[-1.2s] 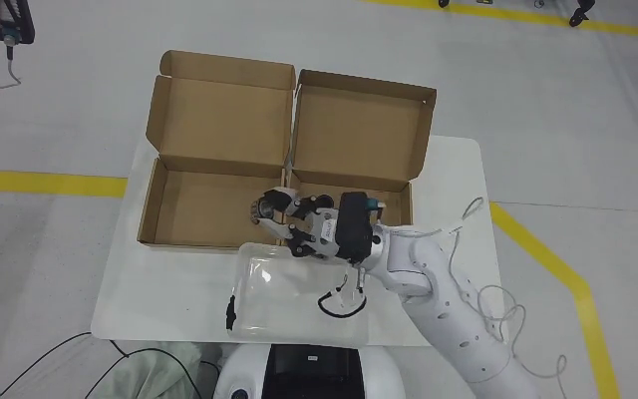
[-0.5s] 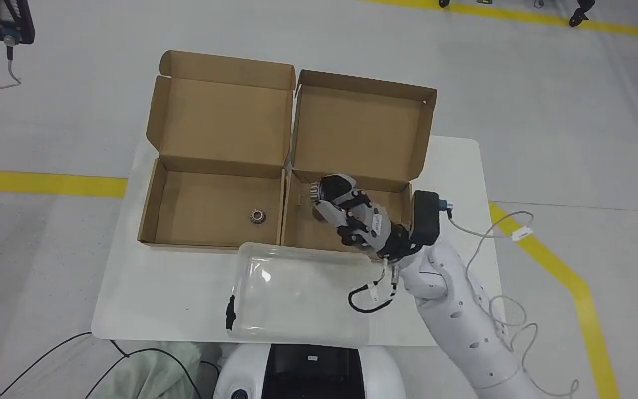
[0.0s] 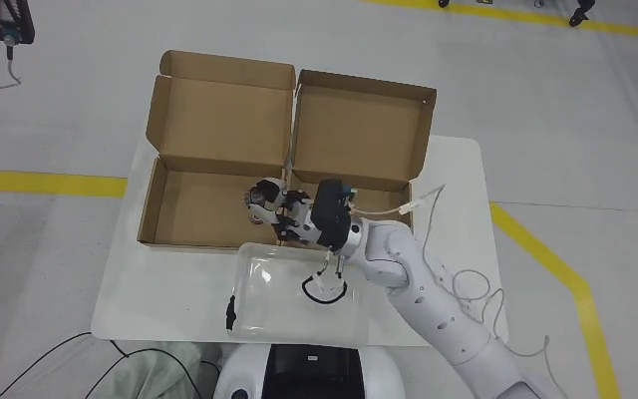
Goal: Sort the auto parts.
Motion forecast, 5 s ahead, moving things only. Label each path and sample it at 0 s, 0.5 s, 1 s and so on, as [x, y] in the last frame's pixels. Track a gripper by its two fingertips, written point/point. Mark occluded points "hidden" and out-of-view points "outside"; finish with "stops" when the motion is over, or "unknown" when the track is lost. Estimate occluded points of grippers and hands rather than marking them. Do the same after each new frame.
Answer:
toothed metal bearing ring: [254, 199] [248, 190] hidden hidden hidden hidden [252, 212] stops
robot's right gripper: [249, 206]/[253, 196] [241, 193]/[247, 186] [245, 204]/[249, 197] [241, 211]/[254, 192] [221, 221]/[254, 172] [229, 221]/[264, 167] [263, 211]/[304, 161] [315, 203]/[362, 160] [366, 210]/[419, 175] [415, 222]/[476, 198] [442, 229]/[507, 213]

